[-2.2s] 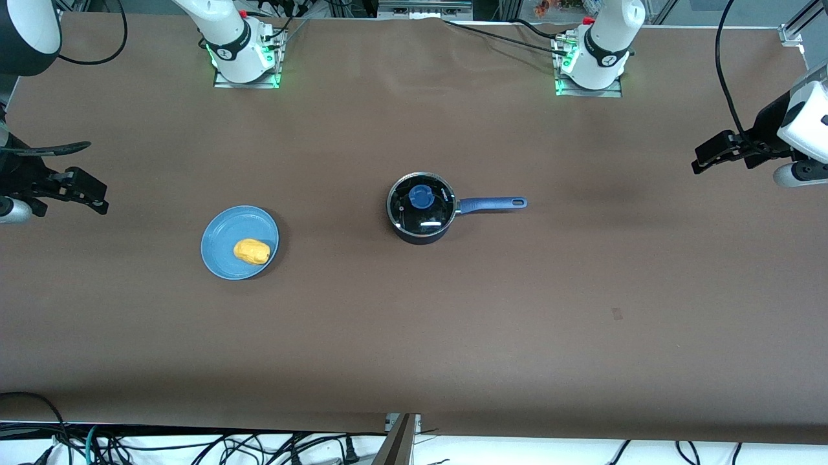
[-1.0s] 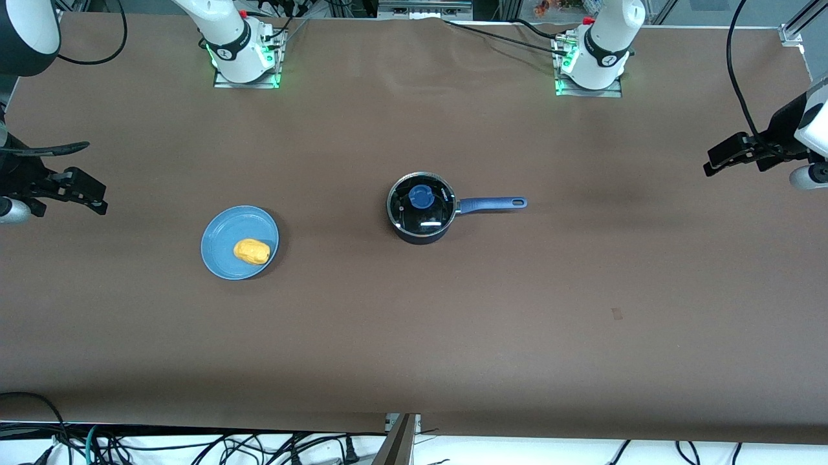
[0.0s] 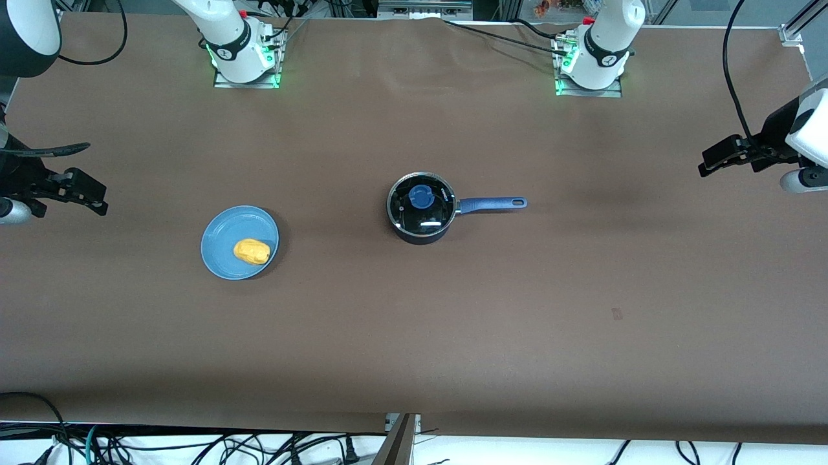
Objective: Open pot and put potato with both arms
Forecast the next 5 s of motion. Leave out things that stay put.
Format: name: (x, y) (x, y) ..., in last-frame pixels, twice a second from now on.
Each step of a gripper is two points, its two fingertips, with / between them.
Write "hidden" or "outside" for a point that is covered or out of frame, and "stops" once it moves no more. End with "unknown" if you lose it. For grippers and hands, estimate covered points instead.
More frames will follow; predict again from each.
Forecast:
glass lid with blue knob: (420, 204) (420, 204) (420, 204) (420, 204) (420, 204) (420, 204) (420, 204) (421, 205) (421, 208) (443, 219) (500, 244)
robot's left gripper: (702, 172)/(751, 167) (681, 173)/(728, 170) (582, 188)/(623, 184) (463, 198)/(502, 190) (405, 189)/(439, 176) (401, 189)/(434, 175) (401, 194)/(434, 181) (402, 197)/(432, 185) (413, 199)/(426, 194) (415, 203)/(427, 198) (483, 229)/(497, 226)
robot's right gripper: (47, 212)/(103, 211) (47, 214)/(103, 212) (38, 219)/(94, 219) (71, 236)/(121, 236) (125, 244)/(170, 238) (166, 258)/(202, 240) (190, 260)/(215, 231) (220, 267)/(235, 235) (238, 264)/(250, 231) (244, 266)/(255, 234) (246, 264)/(253, 243)

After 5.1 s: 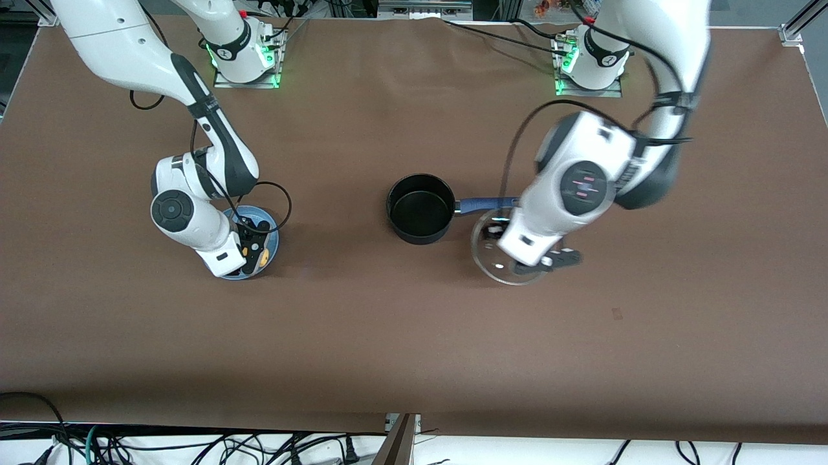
glass lid with blue knob: (510, 248) (612, 253) (634, 253) (656, 253) (667, 261) (667, 269) stops
yellow potato: (252, 253) (283, 243) (336, 224) (390, 206) (419, 204) (422, 208) (426, 221) (424, 227) stops
robot's left gripper: (502, 234)/(516, 231) (605, 239)/(619, 240) (654, 234)/(666, 237) (659, 236)/(671, 239) (663, 248)/(672, 251) (671, 250)/(704, 260) (684, 255)/(727, 265) (689, 219)/(738, 223) (697, 205)/(750, 206) (678, 203)/(730, 203) (675, 201)/(728, 200)
robot's right gripper: (245, 265)/(253, 244) (271, 248)/(286, 228) (349, 215)/(370, 202) (387, 197)/(409, 190) (403, 200)/(426, 195) (404, 202)/(438, 195) (365, 217)/(403, 208) (252, 222)/(298, 216) (132, 189)/(186, 190) (54, 160)/(113, 164) (53, 153)/(106, 157)

